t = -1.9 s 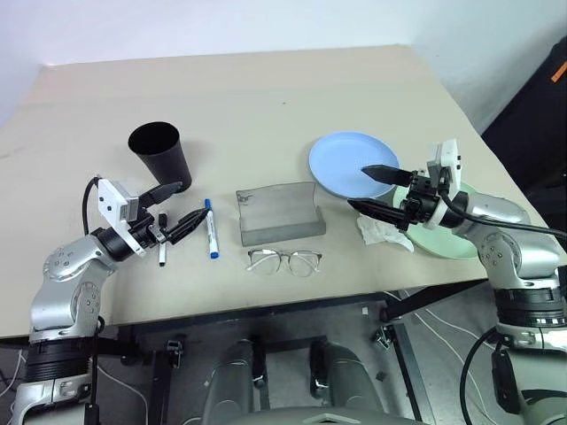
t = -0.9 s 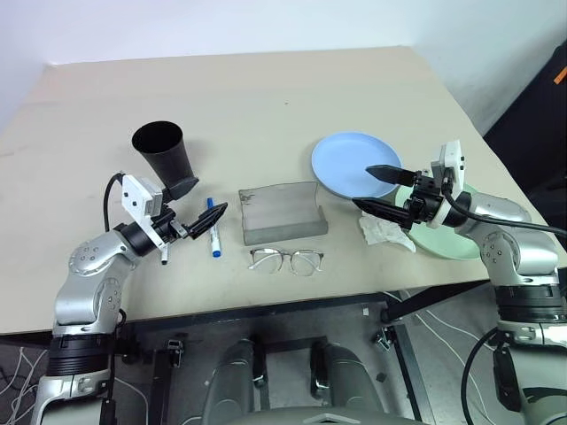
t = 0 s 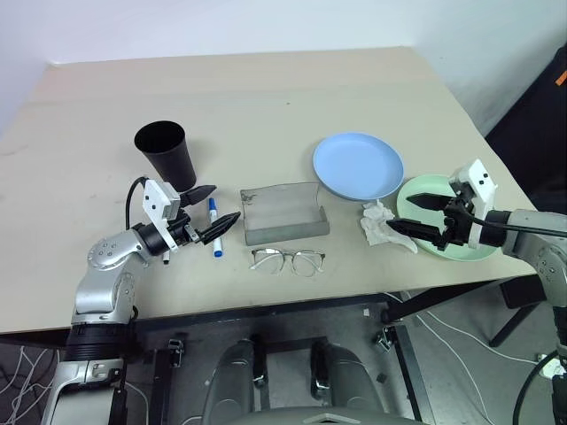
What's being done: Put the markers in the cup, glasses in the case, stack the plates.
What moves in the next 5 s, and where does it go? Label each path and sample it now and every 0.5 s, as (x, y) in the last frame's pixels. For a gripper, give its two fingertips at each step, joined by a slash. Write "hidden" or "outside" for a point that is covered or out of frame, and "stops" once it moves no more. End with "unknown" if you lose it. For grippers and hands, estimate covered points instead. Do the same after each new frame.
green plate: (445, 217) (445, 217) (447, 215) (447, 210) (485, 115) (438, 132) (392, 149) (354, 163) stops
crumpled white tissue: (384, 228) (384, 228) (384, 228) (384, 228) (382, 227) (382, 226) (381, 225) (381, 225) (381, 225) (380, 223) (377, 191)
left gripper: (217, 187)/(241, 212) (227, 181)/(251, 209) (229, 190)/(251, 220) (230, 189)/(252, 218) (229, 183)/(251, 212) (229, 181)/(251, 211) (229, 179)/(252, 209) (229, 177)/(252, 207) (228, 178)/(251, 208) (226, 181)/(250, 210) (225, 182)/(248, 211)
right gripper: (406, 198)/(385, 221) (438, 228)/(420, 253) (424, 239)/(421, 246) (433, 234)/(431, 239) (468, 146)/(464, 152) (426, 156)/(422, 171) (385, 165)/(379, 190) (352, 170)/(346, 204) (380, 175)/(370, 206) (378, 203)/(366, 230) (374, 189)/(366, 204)

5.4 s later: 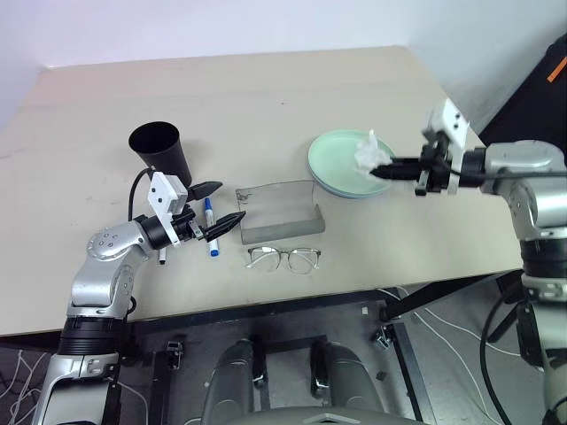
crumpled white tissue: (374, 158) (366, 136) (357, 152) (355, 157) (358, 158) (358, 158) (358, 158) (358, 158) (357, 158) (356, 158) (352, 157)
left gripper: (223, 183)/(246, 212) (222, 186)/(246, 214) (222, 185)/(246, 212) (222, 182)/(246, 211) (218, 178)/(242, 208) (217, 181)/(241, 211) (221, 183)/(245, 214) (226, 182)/(249, 214) (228, 192)/(247, 228) (229, 204)/(245, 243) (214, 214)/(228, 255)
right gripper: (372, 169)/(369, 173) (361, 143)/(358, 147) (355, 157)/(349, 165) (358, 152)/(343, 169) (344, 151)/(330, 176) (309, 190)/(304, 218) (295, 219)/(293, 248) (298, 228)/(293, 256) (293, 233)/(291, 261) (286, 237)/(289, 265) (283, 240)/(287, 268)

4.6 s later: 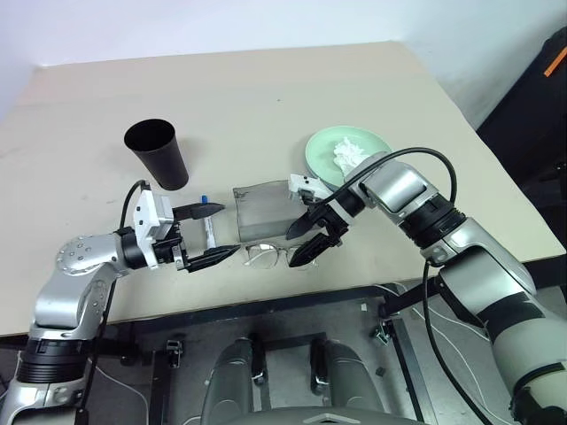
green plate: (351, 159) (346, 156) (346, 156) (346, 156) (346, 156) (343, 156) (338, 156) (335, 156) (333, 155) (331, 155) (328, 154)
crumpled white tissue: (356, 158) (351, 157) (351, 157) (351, 157) (351, 157) hidden (343, 158) hidden hidden (337, 158) (336, 158)
eyeglasses: (283, 256) (278, 256) (278, 256) (280, 257) (283, 247) (285, 225) (275, 198) (271, 207) (270, 214) (269, 219) (265, 220)
grey glasses case: (277, 210) (272, 209) (272, 209) (272, 209) (271, 209) (270, 209) (266, 210) stops
left gripper: (225, 206)/(241, 245) (211, 216)/(224, 258) (209, 217)/(223, 258) (210, 213)/(225, 254) (212, 212)/(226, 253) (212, 208)/(227, 248) (209, 213)/(225, 253) stops
right gripper: (286, 238)/(289, 266) (282, 241)/(286, 268) (280, 249)/(283, 265) (279, 253)/(282, 260) (283, 243)/(285, 249) (287, 220)/(289, 226) (276, 195)/(278, 201) (272, 205)/(273, 211) (266, 202)/(271, 216) (261, 195)/(268, 218) (254, 151)/(253, 167)

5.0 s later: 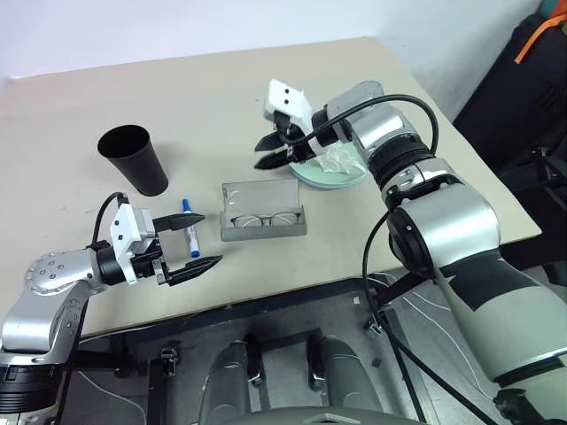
eyeglasses: (265, 220) (265, 220) (264, 220) (259, 231) stops
grey glasses case: (262, 211) (262, 211) (261, 211) (257, 220) stops
left gripper: (206, 216)/(223, 256) (198, 215)/(216, 253) (192, 220)/(211, 258) (190, 222)/(210, 259) (193, 218)/(212, 256) (196, 217)/(214, 256) stops
right gripper: (254, 151)/(253, 167) (260, 149)/(265, 159) (262, 171)/(267, 179) (268, 176)/(272, 183) (283, 162)/(283, 169) (299, 173)/(299, 180) (296, 177)/(294, 188) (294, 181)/(290, 195) (292, 185)/(289, 197) (296, 187)/(295, 191) (296, 190)/(295, 194)

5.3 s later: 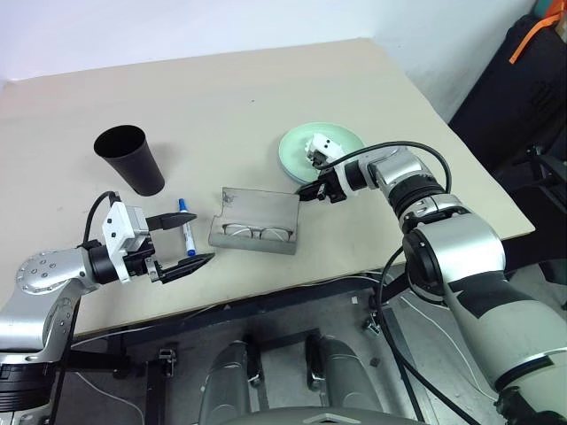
green plate: (322, 154) (322, 154) (322, 154) (322, 154) (320, 155) (316, 158) (322, 158) (328, 158) (353, 163) (369, 167) (374, 168)
crumpled white tissue: (325, 155) (325, 155) (325, 155) (325, 156) (325, 157) hidden hidden (335, 161) (358, 167) (375, 170) (379, 171)
grey glasses case: (255, 221) (254, 225) (253, 232) (251, 236) (249, 236) (246, 237) (252, 236) (257, 236) (273, 235) (284, 235) (288, 236)
black-capped marker: hidden hidden hidden hidden (136, 242) (133, 243) (139, 239) (145, 235) (165, 223) (178, 218) (189, 217)
left gripper: (198, 215)/(215, 254) (197, 218)/(214, 256) (195, 217)/(213, 254) (184, 215)/(205, 250) (169, 213)/(194, 246) (156, 208)/(183, 238) (125, 216)/(162, 233) (95, 223)/(140, 229) (109, 216)/(157, 217) (129, 209)/(176, 209) (145, 208)/(188, 208)
right gripper: (296, 192)/(295, 197) (283, 198)/(283, 202) (272, 215)/(272, 220) (265, 233)/(266, 237) (257, 229)/(259, 233) (248, 179)/(249, 182) (257, 160)/(258, 163) (267, 140)/(267, 144) (271, 129)/(271, 133) (280, 132)/(280, 136) (284, 136)/(284, 140)

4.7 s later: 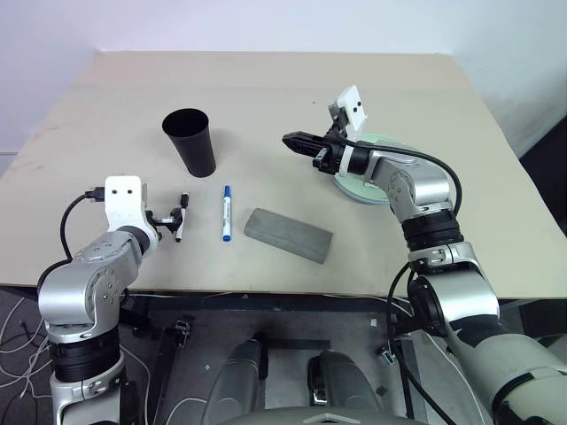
black-capped marker: (182, 217) (193, 217) (190, 218) (189, 219) (181, 216) (162, 171) (135, 114) (128, 62) (152, 57) (174, 77) (176, 85)
left gripper: (135, 207)/(180, 208) (152, 208)/(194, 208) (165, 211)/(201, 210) (175, 217)/(198, 218) (175, 216)/(185, 216) (157, 179)/(165, 179) (131, 128)/(141, 128) (125, 78)/(135, 78) (148, 71)/(157, 72) (169, 89)/(177, 90) (171, 96)/(180, 97)
right gripper: (283, 136)/(283, 140) (284, 136)/(284, 140) (287, 137)/(287, 141) (289, 146)/(289, 150) (292, 155)/(292, 158) (290, 151)/(290, 155) (288, 140)/(280, 156) (296, 133)/(279, 158) (307, 129)/(286, 155) (311, 128)/(289, 153) (312, 131)/(291, 156)

